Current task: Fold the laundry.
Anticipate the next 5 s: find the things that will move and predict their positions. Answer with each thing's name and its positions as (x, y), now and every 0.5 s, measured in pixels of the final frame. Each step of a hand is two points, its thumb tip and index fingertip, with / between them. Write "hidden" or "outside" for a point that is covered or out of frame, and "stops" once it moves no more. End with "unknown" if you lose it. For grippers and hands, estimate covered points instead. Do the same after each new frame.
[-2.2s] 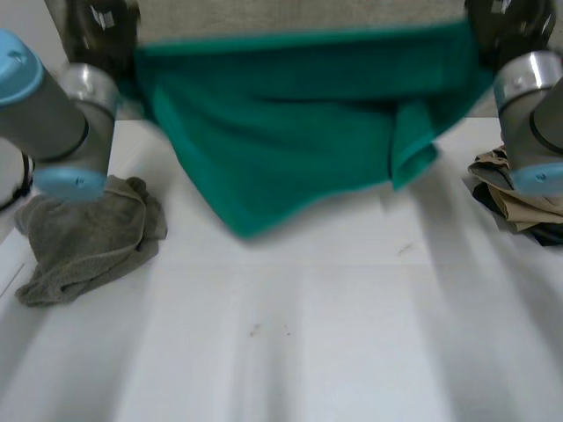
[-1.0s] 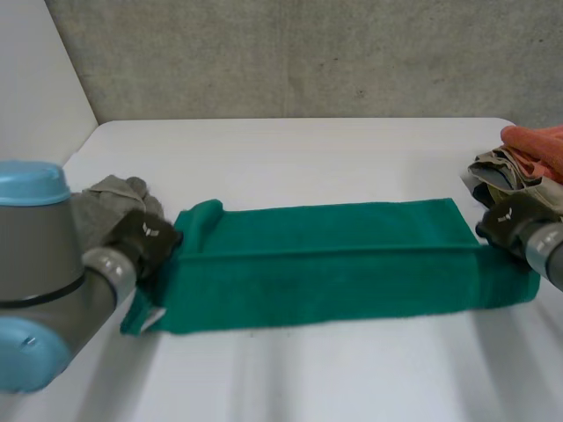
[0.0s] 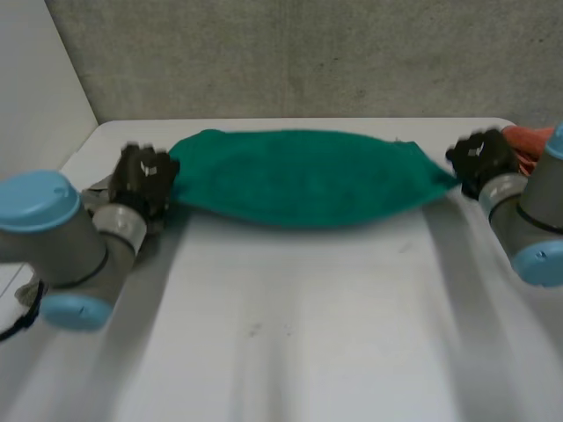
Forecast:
green towel: (310, 176) (318, 283) (316, 266) (313, 249) (315, 240) (326, 255) (320, 242) (319, 244) (330, 240) (332, 242) (321, 253)
left robot hand: (170, 193)/(178, 167) (158, 316)/(173, 295) (161, 304)/(175, 281) (163, 291)/(177, 268) (168, 272)/(180, 248) (179, 226)/(191, 200) (186, 202)/(205, 154) (167, 219)/(192, 147) (176, 199)/(198, 127) (171, 188)/(192, 113) (145, 193)/(165, 109)
right robot hand: (464, 186)/(449, 156) (526, 280)/(503, 259) (515, 275)/(492, 253) (503, 270)/(480, 247) (495, 258)/(473, 236) (492, 221)/(475, 198) (472, 211)/(453, 169) (501, 281)/(467, 223) (523, 265)/(496, 225) (475, 241)/(453, 212) (321, 205)/(301, 178)

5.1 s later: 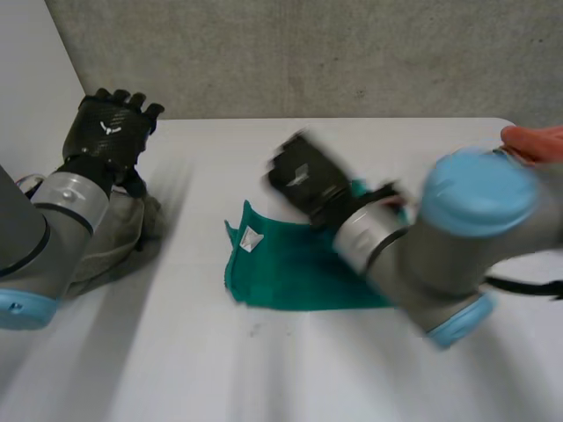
green towel: (318, 255) (315, 261) (317, 261) (312, 259) (296, 257) (285, 260) (285, 266) (282, 266) (279, 264) (301, 213) (376, 141)
left robot hand: (140, 193)/(159, 108) (207, 201)/(235, 112) (300, 280)/(333, 210) (258, 245)/(284, 172) (222, 227)/(244, 148) (224, 231)/(241, 144) (251, 265)/(264, 179) (263, 278)/(293, 192) (290, 249)/(344, 152) (282, 229)/(334, 132) (277, 202)/(328, 100)
right robot hand: (290, 198)/(271, 171) (342, 262)/(298, 183) (405, 301)/(369, 232) (402, 290)/(376, 242) (319, 295)/(296, 265) (278, 286)/(254, 239) (342, 271)/(315, 192) (334, 301)/(297, 232) (308, 308)/(274, 250) (322, 226)/(301, 188) (356, 136)/(340, 95)

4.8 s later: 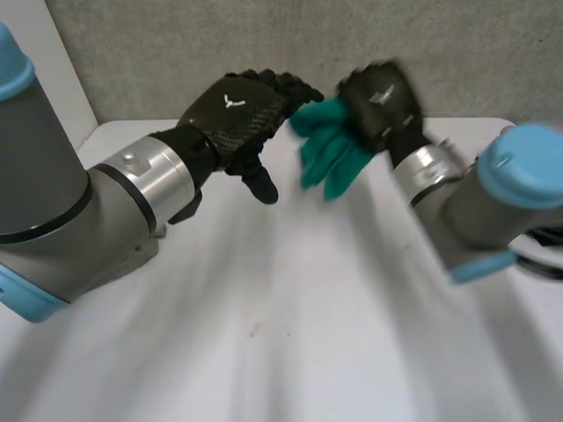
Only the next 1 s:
green towel: (338, 142) (433, 140) (528, 137)
left robot hand: (271, 200)/(321, 98) (286, 207)/(339, 103) (301, 214)/(358, 108)

